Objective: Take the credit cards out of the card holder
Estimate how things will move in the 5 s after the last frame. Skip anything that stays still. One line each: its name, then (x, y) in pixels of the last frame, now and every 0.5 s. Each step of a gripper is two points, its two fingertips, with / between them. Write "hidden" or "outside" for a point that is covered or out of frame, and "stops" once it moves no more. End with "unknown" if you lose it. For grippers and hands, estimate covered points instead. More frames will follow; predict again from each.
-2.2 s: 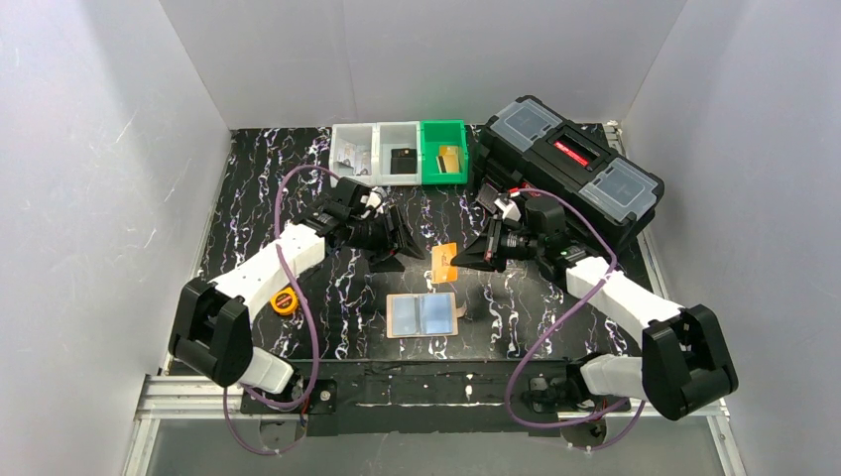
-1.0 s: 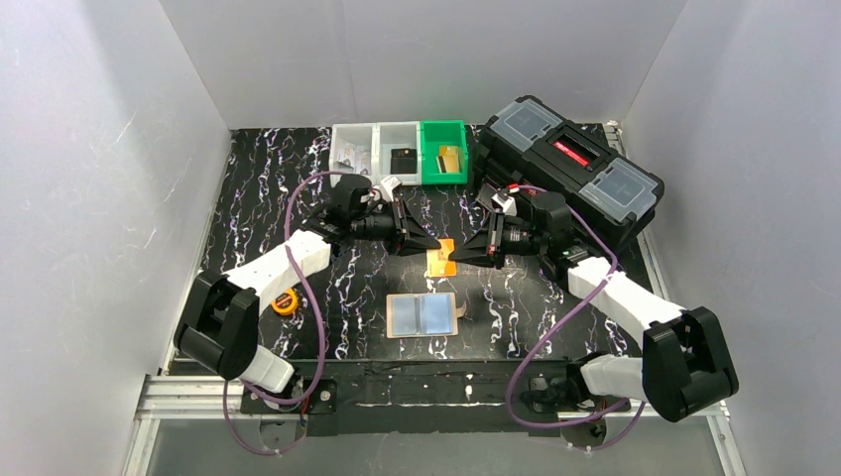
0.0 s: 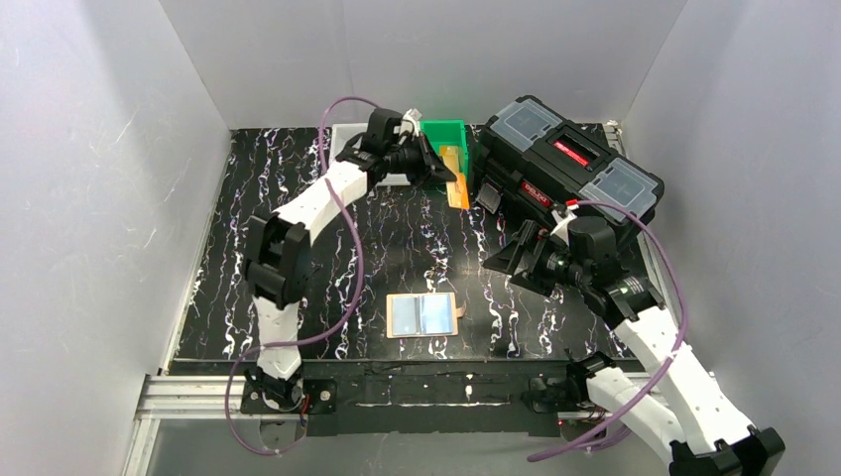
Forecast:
orange card: (457, 191) (454, 159) stops
robot's left gripper: (455, 177)/(455, 177) (448, 145)/(448, 145) (443, 143)/(443, 143) (436, 135)/(452, 126) (431, 124)/(451, 114) (420, 140)/(441, 130) (393, 206)/(417, 196) (374, 273)/(391, 266) (376, 292)/(383, 289) (379, 296)/(381, 295) (387, 308)/(387, 308)
robot's right gripper: (486, 262)/(510, 277) (496, 275)/(523, 289) (496, 278)/(524, 292) (496, 279)/(524, 292) (495, 279)/(524, 293) (493, 278)/(522, 292) (482, 271)/(511, 285) (446, 293)/(478, 302) (421, 301)/(455, 308) (410, 306)/(445, 312) (406, 315)/(432, 319)

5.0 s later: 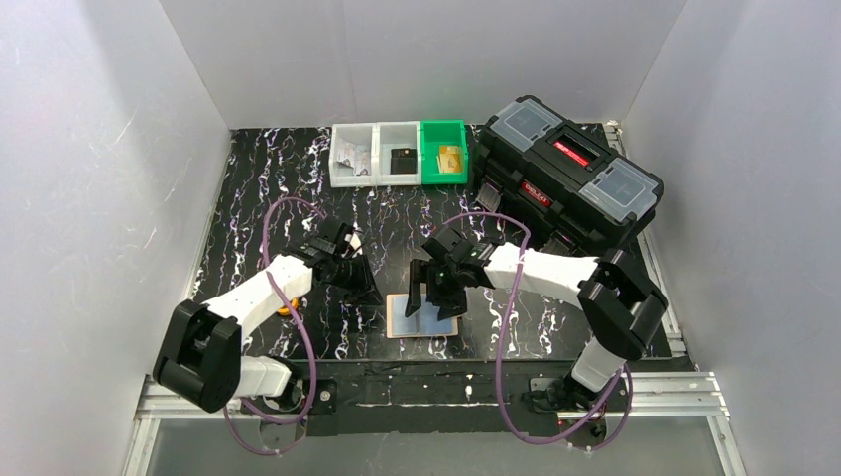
robot's left gripper: (383, 303)/(384, 303) (394, 314)/(394, 314) (397, 317)/(397, 317) (402, 319)/(402, 319) (408, 317)/(408, 317) (395, 311)/(395, 311) (389, 305)/(389, 305) (396, 314)/(396, 314) (409, 317)/(409, 317) (412, 316)/(412, 316) (421, 314)/(421, 314)
robot's right gripper: (406, 313)/(436, 317) (408, 317)/(424, 319) (407, 320)/(420, 322) (410, 317)/(426, 320) (410, 318)/(429, 318) (406, 319)/(432, 317) (413, 322)/(429, 319) (422, 321)/(425, 320) (417, 321)/(419, 322) (407, 308)/(429, 310) (424, 303)/(448, 305)

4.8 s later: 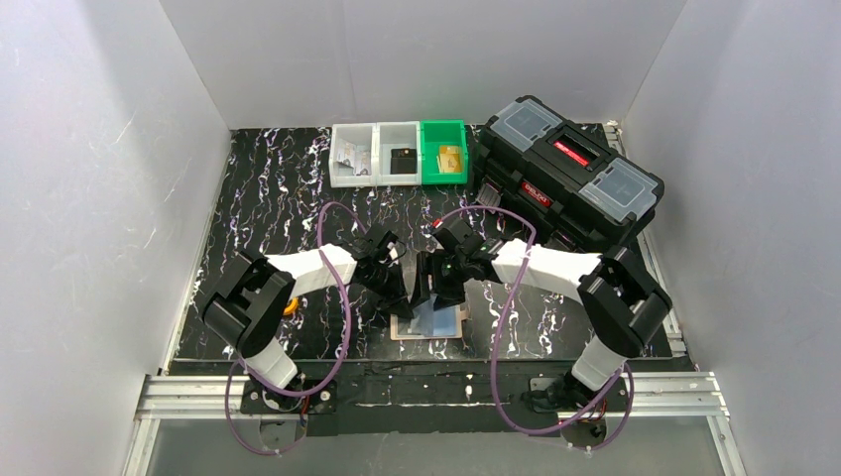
black card: (410, 318) (414, 317) (415, 316) (416, 316) (416, 316) (417, 316) (418, 314) (418, 314) (418, 314) (434, 311) (439, 297)
robot's left gripper: (413, 316)/(413, 316) (425, 312)/(425, 312) (443, 308)/(443, 307) (438, 309)/(453, 304) (410, 296)/(414, 295) (403, 311)/(404, 311) stops
robot's right gripper: (410, 305)/(432, 307) (426, 301)/(451, 303) (438, 293)/(465, 295) (443, 291)/(471, 294) (422, 299)/(437, 302) (420, 312)/(430, 315) (419, 316)/(428, 319) (425, 316)/(430, 319) (425, 316)/(427, 318) (433, 316)/(433, 316) (446, 311)/(446, 311)

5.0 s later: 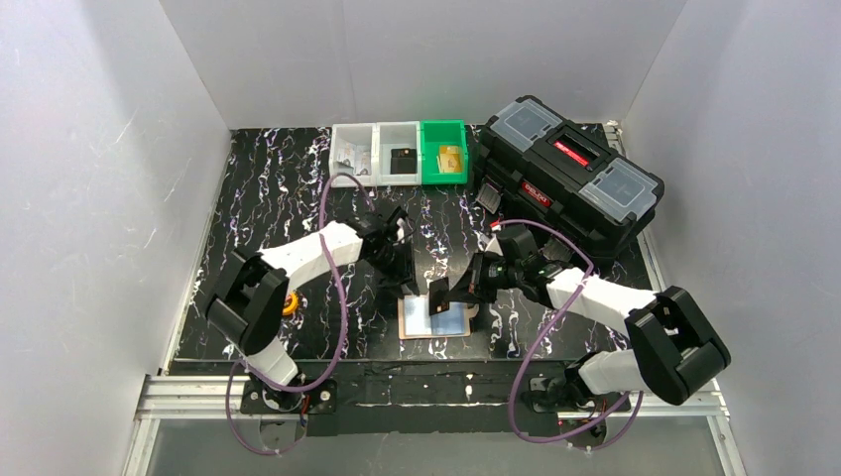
black card: (439, 296) (438, 276) (433, 270) (431, 267) (414, 189) (409, 153) (400, 154) (396, 162) stops
robot's left gripper: (406, 297)/(417, 294) (414, 267)/(428, 257) (425, 265)/(434, 255) (431, 255)/(431, 255) (410, 168)/(410, 168) (407, 136)/(407, 136) (395, 138)/(400, 135) (392, 144)/(401, 137) (377, 226)/(388, 218) (384, 308)/(385, 308) (402, 326)/(402, 326)
robot's right gripper: (446, 297)/(446, 297) (446, 277)/(446, 277) (442, 267)/(442, 267) (437, 255)/(449, 276) (457, 262)/(480, 278) (473, 277)/(500, 290) (473, 281)/(502, 294) (473, 286)/(504, 297) (466, 302)/(489, 307) (474, 305)/(476, 306) (472, 292)/(474, 292)

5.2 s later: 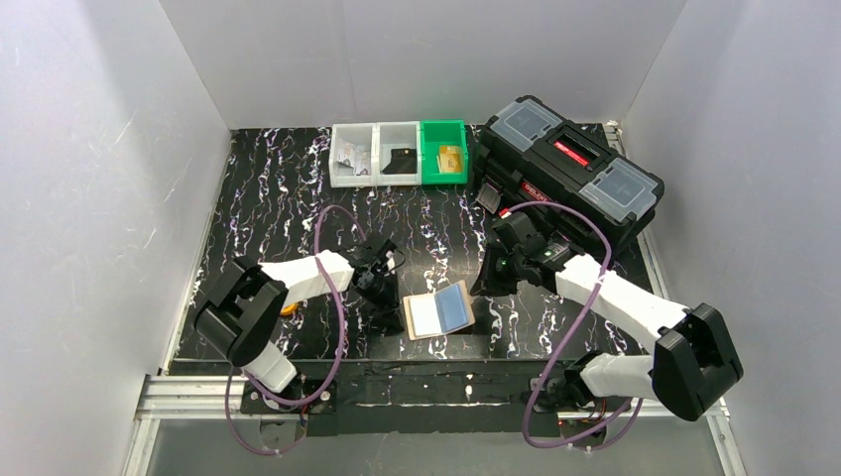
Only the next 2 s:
robot's left gripper: (403, 326)/(403, 326) (422, 315)/(422, 315) (375, 294)/(376, 294) (370, 289)/(387, 285) (369, 265)/(403, 258)
robot's right gripper: (472, 291)/(474, 292) (446, 293)/(447, 293) (422, 293)/(424, 293) (397, 280)/(428, 287) (414, 252)/(446, 258)

